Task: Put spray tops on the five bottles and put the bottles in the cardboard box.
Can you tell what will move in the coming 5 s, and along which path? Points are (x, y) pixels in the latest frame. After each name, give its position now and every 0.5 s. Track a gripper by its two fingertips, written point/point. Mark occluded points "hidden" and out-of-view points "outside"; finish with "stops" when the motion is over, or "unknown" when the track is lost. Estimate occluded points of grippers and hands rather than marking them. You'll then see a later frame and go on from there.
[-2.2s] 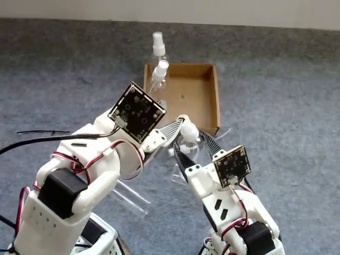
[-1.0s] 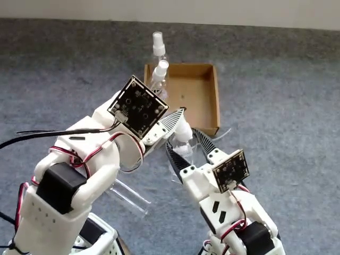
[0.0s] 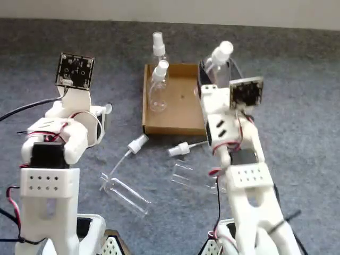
clear bottle with white spray top: (215, 71) (200, 56) (199, 54) (199, 53) (199, 53) (201, 55) (202, 65) hidden hidden hidden hidden
right gripper: (201, 62)/(230, 58) (189, 52)/(211, 50) (189, 51)/(210, 49) (188, 50)/(209, 48) (188, 50)/(210, 48) (189, 53)/(214, 49) (190, 55)/(219, 49) (190, 54)/(219, 49) (191, 53)/(218, 49) (191, 40)/(220, 37) (194, 36)/(222, 33)

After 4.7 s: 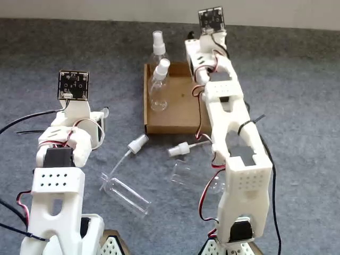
clear plastic bottle: (198, 178) (198, 178) (198, 178) (198, 178) (198, 178) (198, 178) (206, 180) hidden hidden hidden hidden
left gripper: (78, 109)/(107, 108) (75, 109)/(104, 108) (73, 109)/(102, 108) (71, 110)/(100, 109) (69, 110)/(97, 109) stops
right gripper: (191, 32)/(220, 30) (195, 38)/(224, 36) (198, 44)/(226, 42) (188, 75)/(216, 68) (180, 148)/(202, 134) (189, 187)/(204, 168) (201, 190)/(214, 173) (224, 180)/(242, 172) (253, 164)/(276, 167) (282, 149)/(311, 163) (285, 149)/(311, 151)

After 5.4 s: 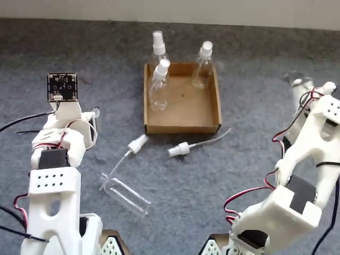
right gripper: (287, 149)/(311, 142) (305, 169)/(307, 142) (307, 171)/(307, 146) (306, 172)/(305, 150) (308, 177)/(306, 156) (304, 181)/(310, 159) (286, 176)/(306, 158) (277, 171)/(304, 159) (284, 160)/(311, 158) (290, 150)/(317, 156) (281, 179)/(308, 184)

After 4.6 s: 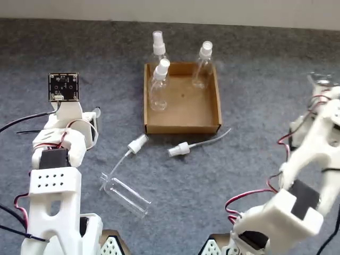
clear plastic bottle: hidden (285, 219) hidden hidden (293, 162) (291, 156) (290, 153) stops
white spray top with tube: (127, 156) (127, 156) (127, 156) (127, 156) (127, 156) (127, 156) (128, 157) (115, 151) (106, 146) stops
left gripper: (70, 109)/(98, 108) (70, 109)/(98, 108) (70, 109)/(98, 108) (70, 109)/(98, 108) (83, 123)/(109, 125) (115, 135)/(137, 146) (131, 142)/(143, 151) (117, 136)/(125, 140) (105, 130)/(116, 134) (100, 124)/(115, 128) (102, 126)/(115, 129)
right gripper: (292, 148)/(319, 156) (278, 187)/(305, 191) (273, 204)/(299, 208) (270, 200)/(297, 204) (273, 175)/(299, 172) (271, 162)/(298, 154) (268, 160)/(296, 149) (268, 161)/(296, 149) (268, 161)/(296, 149) (266, 165)/(295, 149) (265, 167)/(294, 149)

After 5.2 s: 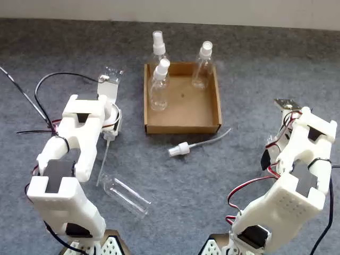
clear plastic bottle: (287, 155) (288, 151) (289, 147) hidden hidden hidden (229, 111) (183, 126) (187, 136) (189, 144) (189, 145)
white spray top with tube: (107, 147) (105, 148) (103, 148) (103, 148) (103, 148) (95, 118) (91, 66) (121, 50) (171, 60) (209, 75) (197, 105)
left gripper: (105, 130)/(116, 132) (105, 129)/(114, 132) (105, 129)/(113, 132) (105, 129)/(113, 132) (105, 129)/(113, 132) (95, 95)/(105, 97) (87, 39)/(105, 40) (118, 24)/(143, 28) (172, 34)/(194, 40) (213, 48)/(230, 57) (195, 84)/(210, 93)
right gripper: (265, 167)/(294, 149) (269, 162)/(295, 145) (272, 156)/(296, 141) (264, 150)/(286, 136) (265, 141)/(286, 132) (262, 116)/(286, 112) (215, 103)/(244, 99) (167, 118)/(196, 108) (170, 125)/(198, 116) (172, 131)/(199, 122) (172, 135)/(198, 123)

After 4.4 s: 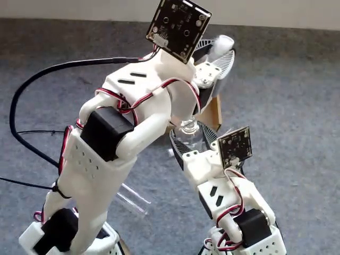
clear plastic bottle: (189, 144) (189, 144) (189, 145) (189, 145) (189, 146) (189, 146) (191, 141) (203, 122) (211, 99) (204, 91) (204, 92)
white spray top with tube: (211, 69) (199, 99) (187, 129) (188, 128) (189, 127) (189, 128) (192, 124) (206, 105) (214, 81) (206, 74) (206, 75)
left gripper: (216, 41)/(234, 50) (198, 77)/(214, 86) (181, 113)/(194, 121) (184, 104)/(196, 109) (185, 97)/(197, 100) (178, 99)/(191, 104) (158, 85)/(177, 92) (119, 72)/(147, 79) (81, 97)/(111, 99) (62, 114)/(90, 114) (64, 116)/(91, 117)
right gripper: (172, 131)/(199, 122) (172, 134)/(198, 122) (172, 138)/(197, 123) (172, 139)/(198, 124) (172, 139)/(198, 125) (172, 140)/(198, 126) (175, 132)/(203, 122) (188, 106)/(219, 101) (197, 79)/(226, 77) (191, 75)/(217, 72) (192, 76)/(216, 74)

